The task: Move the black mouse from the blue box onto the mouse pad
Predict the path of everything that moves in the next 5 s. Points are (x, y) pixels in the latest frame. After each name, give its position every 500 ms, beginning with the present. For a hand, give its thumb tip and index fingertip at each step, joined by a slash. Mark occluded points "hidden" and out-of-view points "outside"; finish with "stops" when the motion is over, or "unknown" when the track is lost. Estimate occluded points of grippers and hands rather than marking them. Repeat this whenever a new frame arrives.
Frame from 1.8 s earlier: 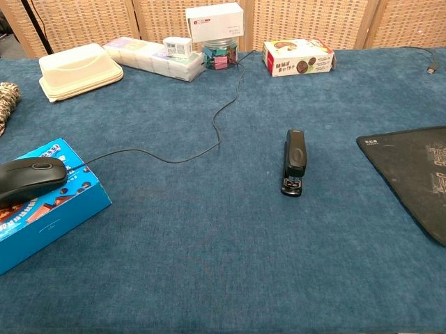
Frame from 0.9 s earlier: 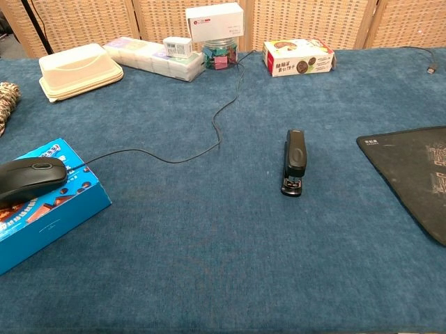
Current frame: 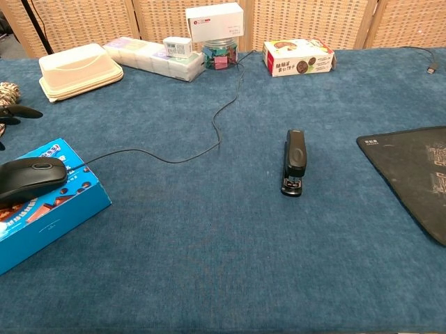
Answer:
black wired mouse: (26, 182) (28, 181) (41, 167) (77, 127) (171, 137) (211, 175) (237, 199) stops
left robot hand: (3, 148)/(42, 115) (20, 180)/(45, 143) (42, 184)/(58, 145) (80, 143)/(95, 103) (175, 155)/(192, 119) (220, 192)/(230, 157) (247, 219)/(258, 162) (232, 203)/(252, 106) (160, 132)/(191, 23) outside outside

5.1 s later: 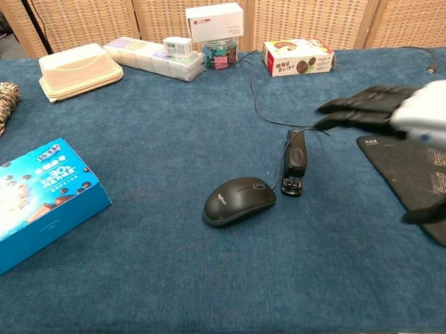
black wired mouse: (239, 201) (239, 201) (239, 201) (240, 201) (238, 193) (249, 138) (339, 67) (416, 59) hidden hidden hidden
right robot hand: (404, 219)/(316, 126) (308, 232)/(232, 153) (260, 238)/(207, 181) (249, 231)/(214, 192) (240, 218)/(213, 182) (251, 164)/(223, 126) (338, 90)/(314, 57) (416, 79)/(392, 50) outside outside outside

